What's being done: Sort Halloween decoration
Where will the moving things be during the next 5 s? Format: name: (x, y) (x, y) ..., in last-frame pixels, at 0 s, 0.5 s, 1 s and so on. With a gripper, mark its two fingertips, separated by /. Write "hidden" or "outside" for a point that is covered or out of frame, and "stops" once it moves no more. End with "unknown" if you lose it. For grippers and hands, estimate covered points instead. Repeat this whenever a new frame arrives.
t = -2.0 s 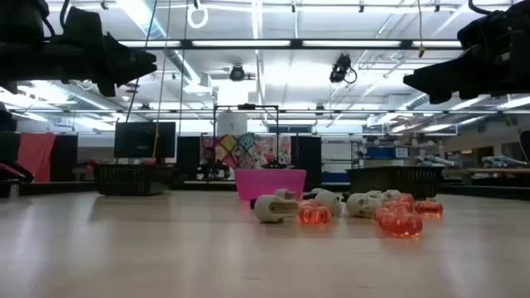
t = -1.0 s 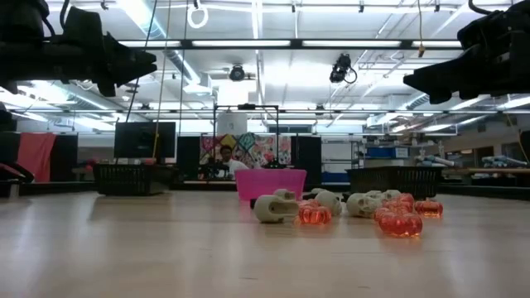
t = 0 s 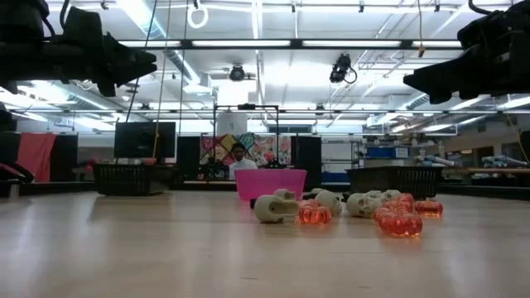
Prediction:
robot's left gripper: (155, 67)/(156, 59) (155, 67)/(156, 59) (156, 68)/(156, 58) (153, 53)/(152, 42) (158, 59)/(154, 49) (171, 98)/(167, 91) (173, 102)/(172, 97) (175, 97)/(173, 91) stops
robot's right gripper: (413, 75)/(404, 81) (413, 75)/(404, 81) (413, 75)/(404, 81) (410, 54)/(403, 61) (399, 57)/(395, 71) (379, 107)/(377, 116) (369, 152)/(360, 153) (381, 189)/(359, 184) (389, 207)/(374, 201) (388, 211)/(380, 208) (370, 182)/(366, 179)

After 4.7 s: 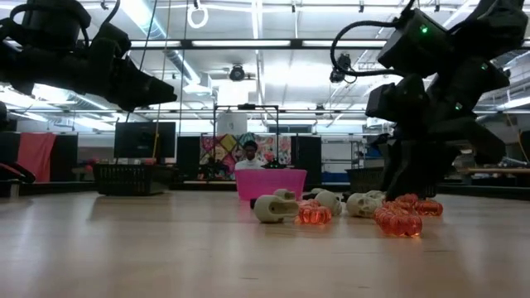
robot's right gripper: (388, 204)/(381, 202) (354, 159)/(353, 155) (374, 159)/(376, 157) (376, 169)/(380, 168) (373, 169)/(379, 168) (325, 137)/(328, 137) (331, 153)/(330, 156) (328, 160)/(325, 162) (320, 201)/(318, 198) (321, 202)/(319, 200) (328, 170)/(329, 168)

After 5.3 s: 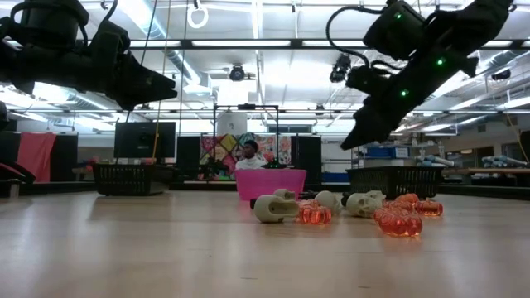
small black decoration: (347, 200) (347, 200) (347, 200) (347, 200) (347, 200) (347, 200) (346, 200) (320, 163) (292, 147) hidden hidden
robot's right gripper: (345, 147)/(348, 144) (387, 174)/(391, 173) (388, 183)/(395, 183) (351, 147)/(356, 144) (342, 156)/(339, 157) (353, 192)/(341, 190) (347, 203)/(342, 201) (317, 166)/(316, 165) (285, 144)/(286, 143) (278, 154)/(279, 153) (306, 148)/(302, 148)

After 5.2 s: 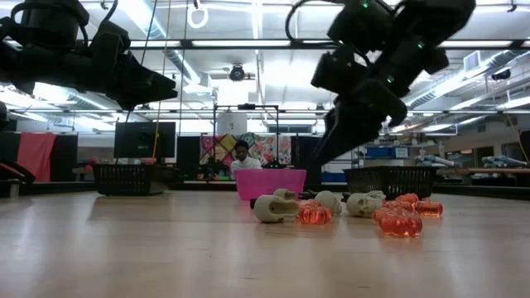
robot's right gripper: (316, 162)/(313, 162) (313, 174)/(312, 175) (309, 200)/(309, 196) (313, 201)/(312, 199) (309, 169)/(309, 169) (317, 189)/(316, 187) (314, 202)/(313, 198) (317, 190)/(316, 188) (305, 149)/(305, 148) (289, 141)/(290, 140) (306, 134)/(305, 134)

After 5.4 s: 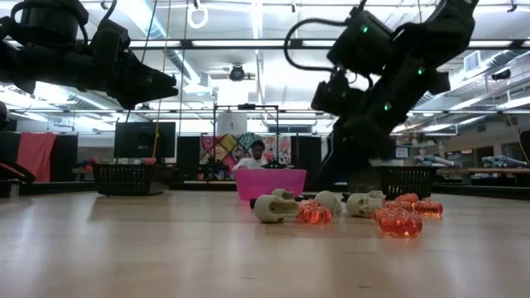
small black decoration: (303, 199) (303, 199) (303, 199) (303, 199) (303, 199) (303, 199) (301, 186) (297, 165) (295, 151) hidden hidden
robot's right gripper: (314, 187)/(314, 184) (315, 201)/(315, 198) (313, 187)/(312, 186) (299, 151)/(298, 149) (290, 149)/(288, 145) (294, 149)/(290, 149) (307, 207)/(304, 203) (307, 206)/(306, 205) (282, 132)/(282, 131) (267, 155)/(268, 154) (287, 135)/(287, 135)

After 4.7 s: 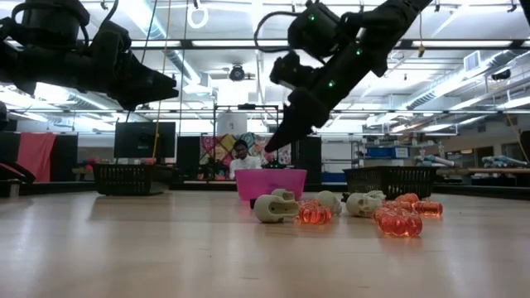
translucent orange pumpkin: hidden hidden hidden hidden hidden (324, 189) (325, 192) (331, 194) (343, 195) (346, 195) hidden
robot's left gripper: (177, 92)/(176, 84) (177, 91)/(174, 82) (178, 90)/(174, 81) (178, 90)/(174, 81) (179, 87)/(176, 77) (177, 109)/(175, 97) (194, 114)/(192, 104) stops
robot's right gripper: (268, 149)/(270, 148) (315, 147)/(313, 148) (350, 191)/(346, 188) (354, 200)/(351, 198) (327, 174)/(326, 174) (310, 145)/(309, 146) (327, 169)/(327, 168) (325, 192)/(325, 188) (330, 193)/(330, 191) (343, 191)/(342, 189) (351, 199)/(349, 197)

